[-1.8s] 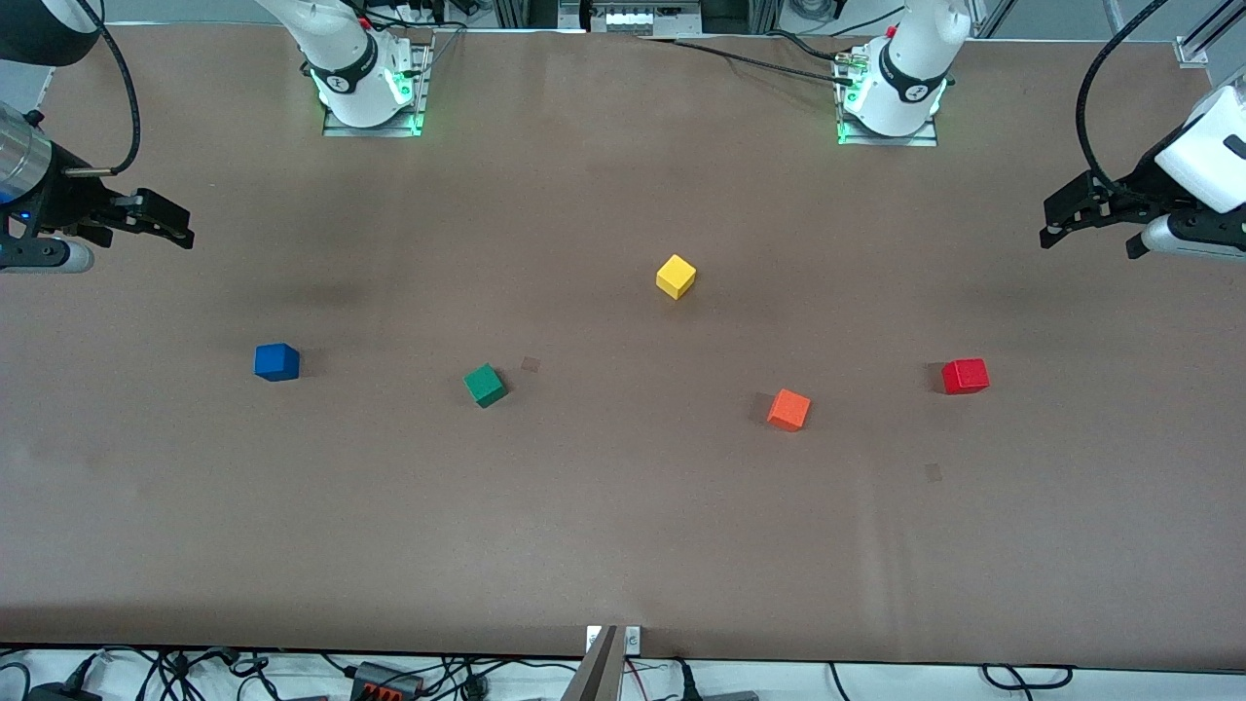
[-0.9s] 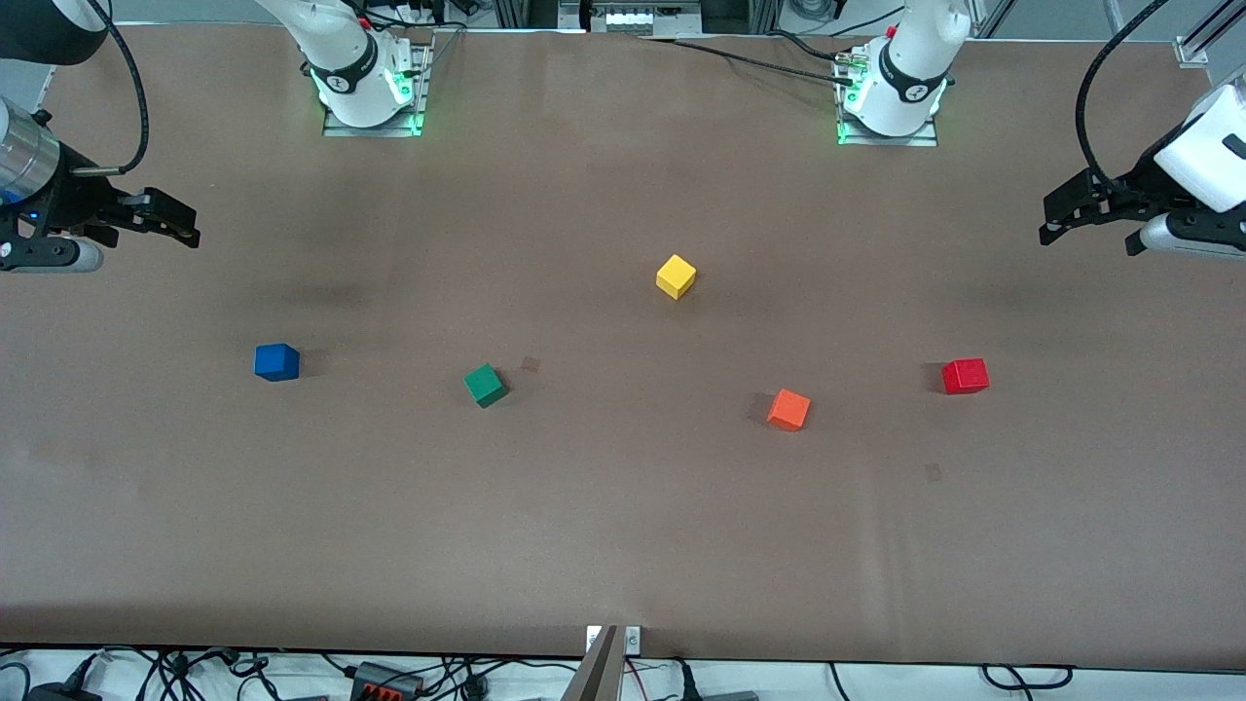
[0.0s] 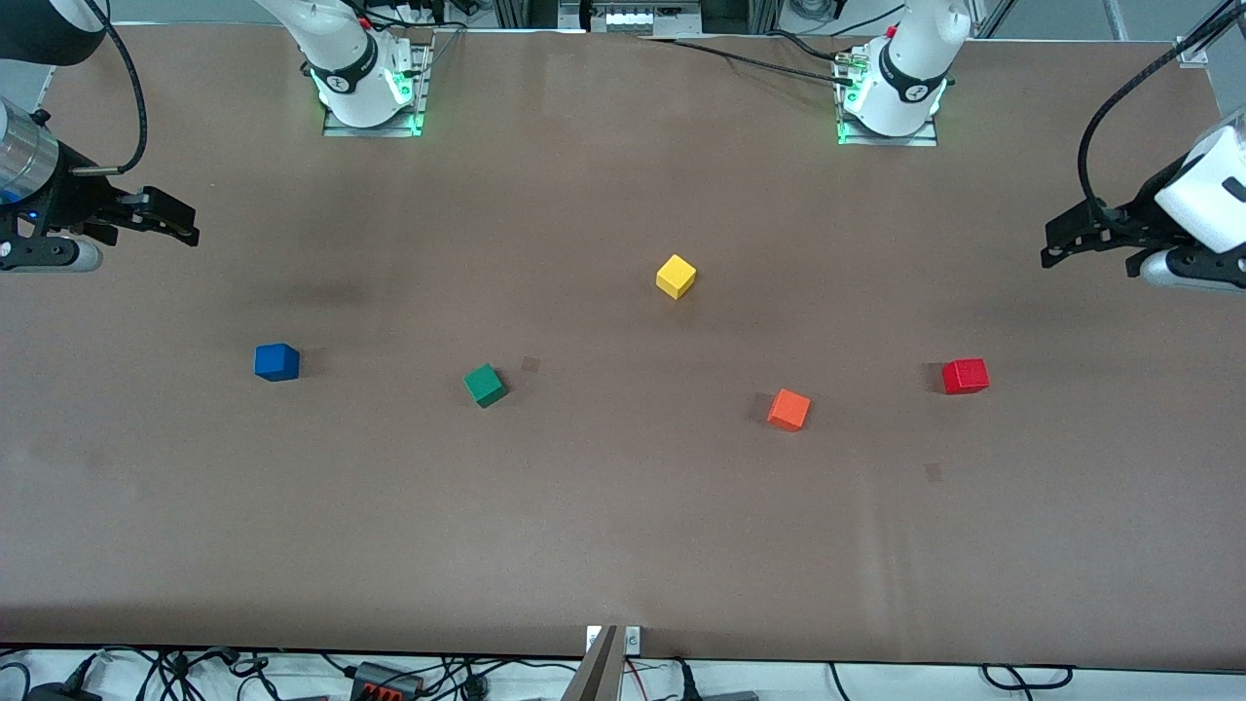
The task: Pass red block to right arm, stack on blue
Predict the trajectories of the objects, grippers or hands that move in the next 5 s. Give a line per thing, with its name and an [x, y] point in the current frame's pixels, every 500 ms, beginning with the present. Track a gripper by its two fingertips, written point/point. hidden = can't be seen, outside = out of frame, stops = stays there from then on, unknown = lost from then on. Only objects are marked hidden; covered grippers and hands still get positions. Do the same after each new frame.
red block: [966, 376] [966, 376] [966, 376] [966, 376] [967, 376] [971, 376] [973, 376] [978, 377] [980, 357] [978, 322] [877, 306]
robot's left gripper: [1045, 262]/[1123, 271] [1038, 304]/[1110, 309] [1006, 351]/[1067, 352] [972, 373]/[1027, 373] [957, 382]/[1008, 382] [958, 382]/[1008, 382] [951, 376]/[994, 376] [954, 377]/[984, 378] [984, 354]/[1015, 364] [970, 297]/[985, 326] [871, 287]/[865, 327]
robot's right gripper: [117, 239]/[191, 239] [117, 239]/[192, 239] [117, 238]/[192, 239] [118, 238]/[192, 239] [123, 253]/[198, 253] [125, 264]/[197, 265] [111, 250]/[183, 253] [103, 250]/[175, 254] [93, 252]/[167, 256] [140, 264]/[212, 263] [287, 278]/[343, 265]

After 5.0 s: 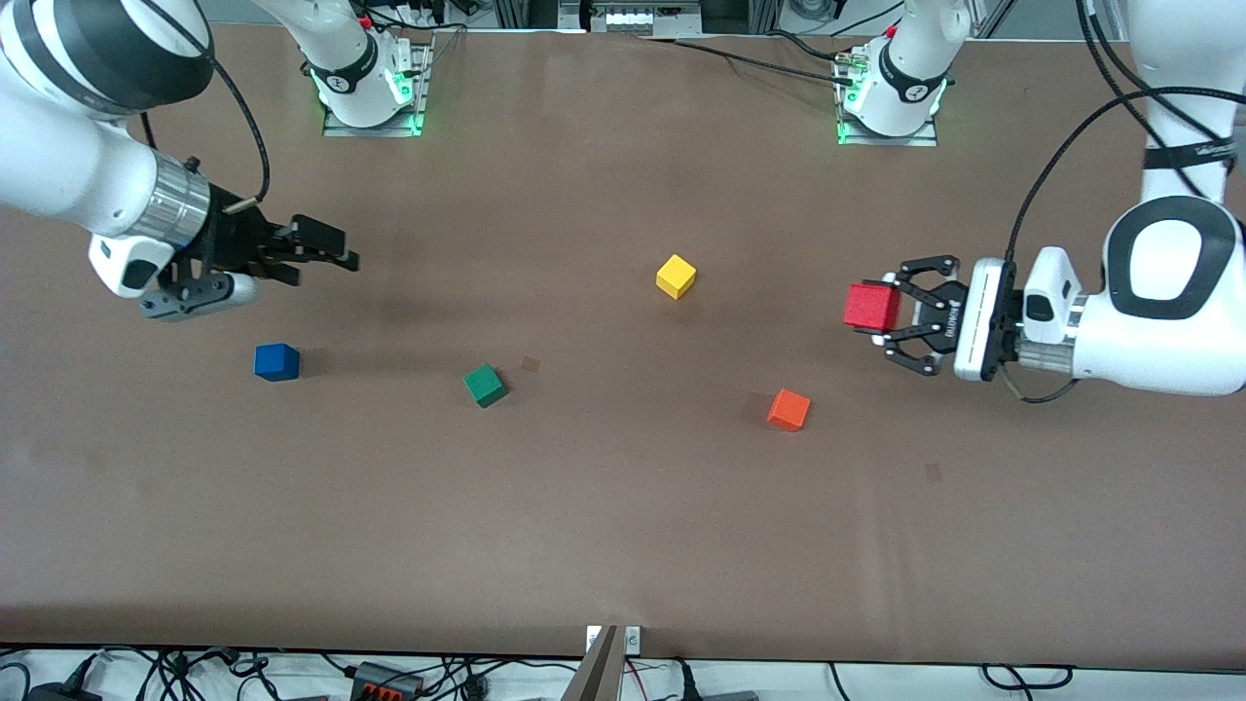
red block: [872, 306] [778, 300] [660, 294] [582, 285] [562, 289] [560, 295] [559, 298] [559, 299] [559, 300] [559, 303] [532, 316]
robot's left gripper: [866, 286]/[859, 326] [764, 275]/[756, 320] [618, 281]/[620, 327] [561, 272]/[566, 315] [543, 278]/[549, 319] [537, 281]/[543, 323] [537, 282]/[543, 324] [537, 283]/[543, 325] [537, 286]/[544, 328] [542, 275]/[553, 340] [568, 288]/[578, 359]
robot's right gripper: [293, 278]/[348, 265] [404, 291]/[433, 281] [476, 289]/[488, 278] [503, 316]/[500, 309] [519, 308]/[519, 297] [536, 298]/[542, 284] [540, 299]/[549, 284] [547, 306]/[556, 290] [556, 306]/[563, 294] [557, 308]/[564, 297] [535, 320]/[543, 309]

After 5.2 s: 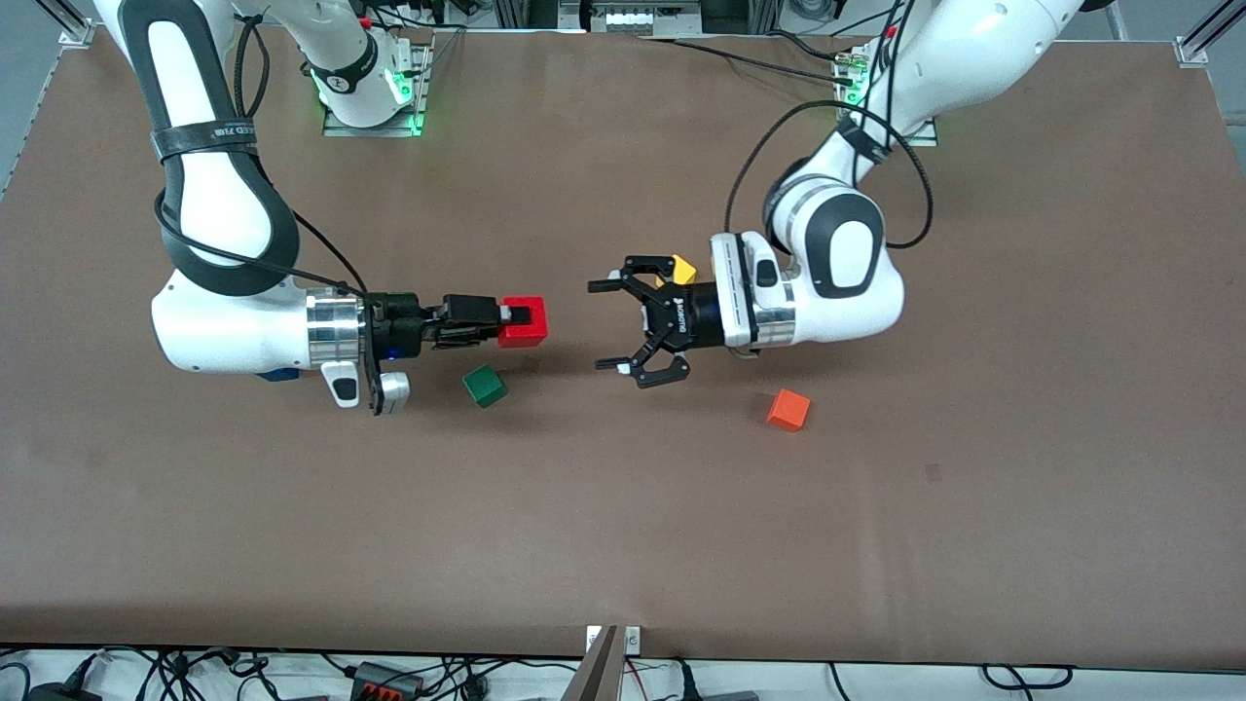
red block: [522, 321] [424, 343] [316, 344] [261, 345] [251, 348] [259, 347] stops
robot's left gripper: [586, 291]/[593, 362] [671, 282]/[660, 350] [754, 269]/[742, 335] [903, 338]/[913, 403] [1017, 374]/[1054, 439] [1044, 362]/[1128, 401] [1038, 279]/[1117, 285] [1062, 257]/[1137, 254] [1037, 247]/[1115, 246] [1051, 248]/[1132, 245] [1045, 244]/[1126, 242]
robot's right gripper: [517, 327]/[528, 315] [411, 347]/[428, 338] [303, 347]/[329, 339] [233, 351]/[265, 345] [231, 349]/[264, 346] [241, 345]/[273, 345] [235, 350]/[267, 350] [241, 350]/[272, 350] [230, 353]/[272, 353] [174, 354]/[234, 354] [112, 327]/[181, 333]

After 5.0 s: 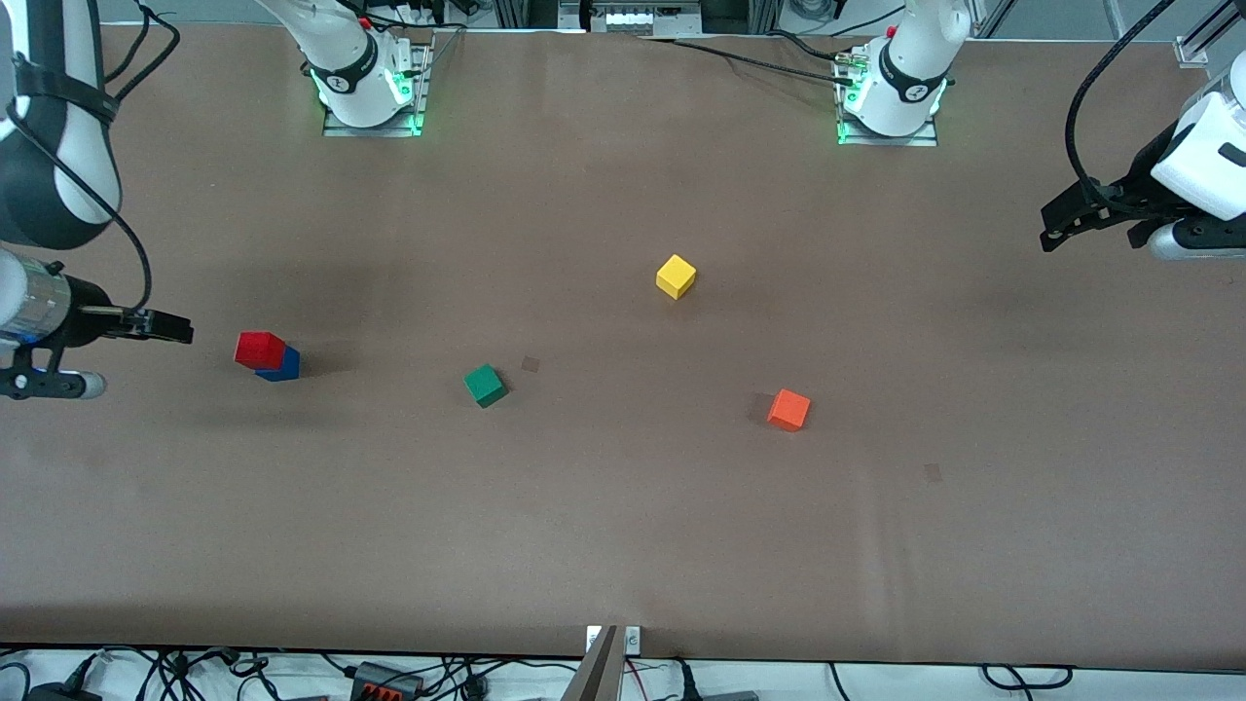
robot's right gripper: [117, 330]/[185, 335] [58, 314]/[134, 322] [41, 311]/[120, 320] [28, 307]/[107, 317] [24, 290]/[103, 300] [49, 280]/[125, 289] [58, 257]/[133, 265] [62, 256]/[136, 264] stops

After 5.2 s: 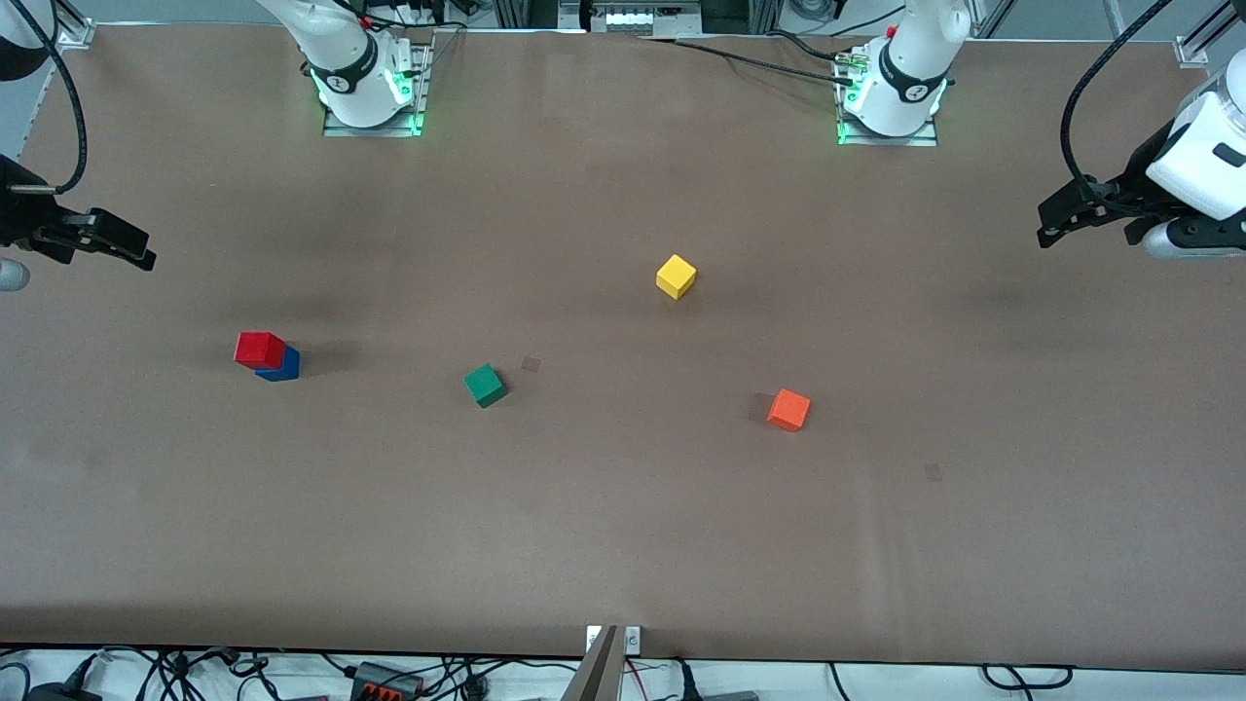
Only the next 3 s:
robot's right gripper: [74, 256]/[148, 263] [78, 257]/[152, 263] [77, 255]/[151, 261] [78, 253]/[152, 259] [84, 251]/[157, 257] [89, 239]/[163, 244] [91, 239]/[164, 244]

